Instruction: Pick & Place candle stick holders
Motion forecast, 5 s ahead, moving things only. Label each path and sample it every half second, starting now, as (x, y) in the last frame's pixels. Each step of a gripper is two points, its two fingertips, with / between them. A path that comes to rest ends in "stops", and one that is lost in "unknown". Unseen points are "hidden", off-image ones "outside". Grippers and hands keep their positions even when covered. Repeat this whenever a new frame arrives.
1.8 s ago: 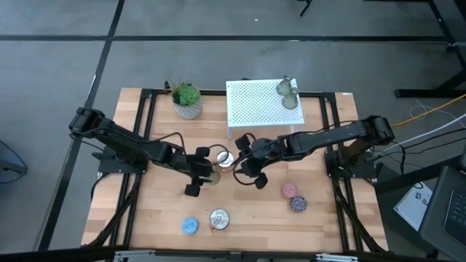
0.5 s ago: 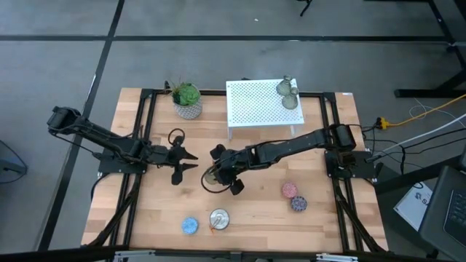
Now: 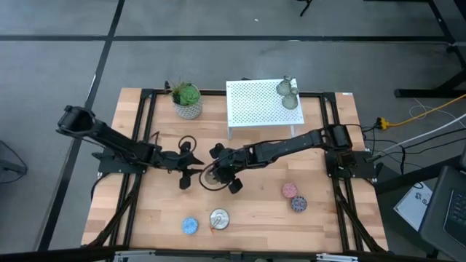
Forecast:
green glass candlestick holder: (213, 176) (216, 177) (221, 178) hidden hidden (269, 168) (285, 145) (291, 129) (292, 124) (293, 119) (294, 115)
robot's left gripper: (205, 165)/(205, 171) (212, 169)/(212, 175) (220, 170)/(220, 176) stops
robot's right gripper: (214, 177)/(211, 171) (218, 178)/(215, 172) (224, 177)/(222, 173) (239, 173)/(239, 172) (256, 174)/(256, 173) (272, 163)/(272, 161) (295, 139)/(295, 137) (298, 124)/(298, 123) (300, 115)/(301, 114) (304, 109)/(305, 108) (301, 111)/(301, 110)

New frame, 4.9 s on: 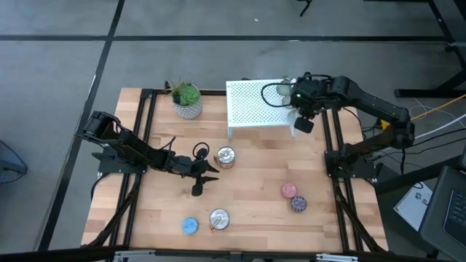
robot's left gripper: (219, 173)/(219, 179) (219, 172)/(219, 178) (219, 172)/(219, 178) (219, 172)/(219, 178) (220, 172)/(220, 178) (220, 173)/(219, 179) (220, 173)/(219, 179) (221, 167)/(221, 173) (227, 164)/(227, 170) (233, 158)/(233, 164) (232, 159)/(231, 165)
robot's right gripper: (302, 111)/(303, 110) (299, 109)/(300, 108) (298, 110)/(298, 108) (296, 111)/(298, 106) (295, 110)/(297, 104) (297, 130)/(299, 123) (290, 152)/(291, 146) (279, 173)/(279, 166) (278, 182)/(277, 175) (284, 189)/(281, 182) (289, 183)/(286, 177)

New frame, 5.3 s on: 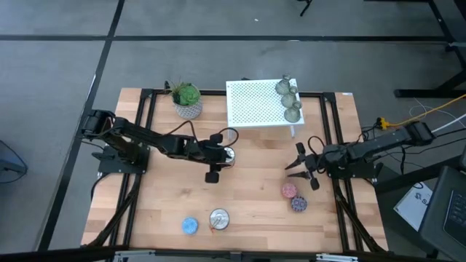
robot's left gripper: (232, 159)/(231, 165) (232, 159)/(231, 165) (231, 156)/(230, 162) (229, 154)/(229, 160) (226, 161)/(225, 167) (225, 159)/(224, 165) (225, 162)/(224, 168) (228, 162)/(227, 168) (226, 164)/(225, 170) (225, 165)/(225, 170) (224, 173)/(224, 173)
robot's right gripper: (287, 176)/(285, 169) (285, 162)/(284, 155) (287, 153)/(287, 146) stops

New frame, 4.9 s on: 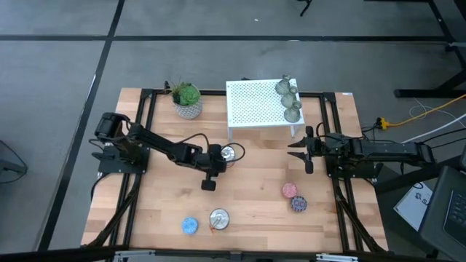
pink glass jar with silver lid: (226, 156) (226, 156) (227, 156) (228, 157) (230, 157) (231, 156) (237, 154) (246, 143) (253, 122) (258, 103) (261, 88)
robot's left gripper: (223, 171)/(223, 172) (227, 170)/(227, 172) (228, 159)/(227, 168) (228, 163)/(227, 169) (228, 165)/(228, 165) (229, 163)/(229, 164) (236, 163)/(236, 163) (245, 152)/(245, 152) (252, 127)/(252, 127) (263, 104)/(263, 104) (264, 89)/(264, 89)

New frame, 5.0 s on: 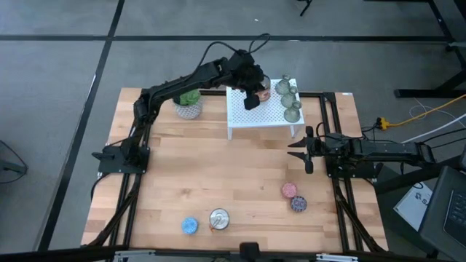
robot's left gripper: (264, 89)/(264, 89) (265, 84)/(265, 84) (267, 84)/(267, 84) (267, 84)/(268, 86) (268, 84)/(269, 90) (259, 107)/(259, 113) (245, 151)/(243, 157) (227, 205)/(222, 212) (211, 230)/(207, 237) (212, 221)/(209, 228) (213, 214)/(208, 220)

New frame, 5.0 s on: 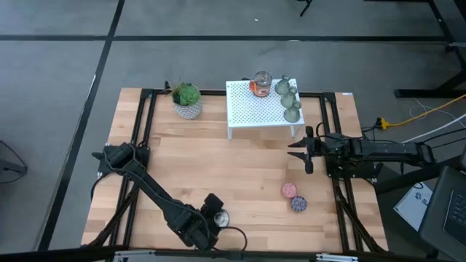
clear glass jar with silver lid: (219, 219) (220, 218) (221, 217) (222, 216) (225, 214) (229, 208) (238, 197) (247, 180) (255, 160) (263, 139) (264, 119)
robot's left gripper: (213, 214)/(208, 220) (213, 219)/(210, 222) (213, 221)/(212, 222) (217, 221)/(217, 222) (218, 223)/(218, 223) (223, 214)/(223, 214) (232, 203)/(232, 203) (247, 189)/(247, 189) (257, 166)/(257, 166) (260, 142)/(260, 142) (262, 122)/(262, 122)

